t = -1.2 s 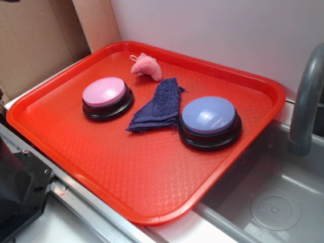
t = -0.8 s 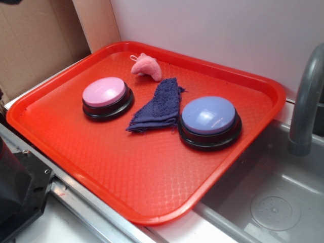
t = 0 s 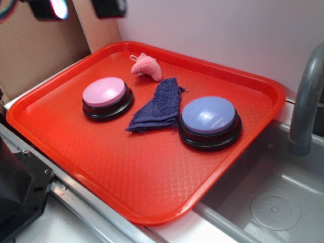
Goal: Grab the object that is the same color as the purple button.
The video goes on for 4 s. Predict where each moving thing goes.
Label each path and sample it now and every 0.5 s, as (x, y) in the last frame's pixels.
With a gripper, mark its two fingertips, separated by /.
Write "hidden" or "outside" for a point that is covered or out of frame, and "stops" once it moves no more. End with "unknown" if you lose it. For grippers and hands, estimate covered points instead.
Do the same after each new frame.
dark purple cloth: (159, 108) (159, 108) (159, 108) (159, 108) (159, 108) (153, 109) (134, 88) (90, 42) (47, 28)
robot's right gripper: (64, 24)/(111, 21) (120, 55)/(165, 50) (144, 79)/(184, 76) (151, 90)/(187, 89) (158, 95)/(189, 94) (164, 97)/(181, 96) (157, 75)/(170, 74) (124, 28)/(137, 28) (64, 17)/(77, 18)

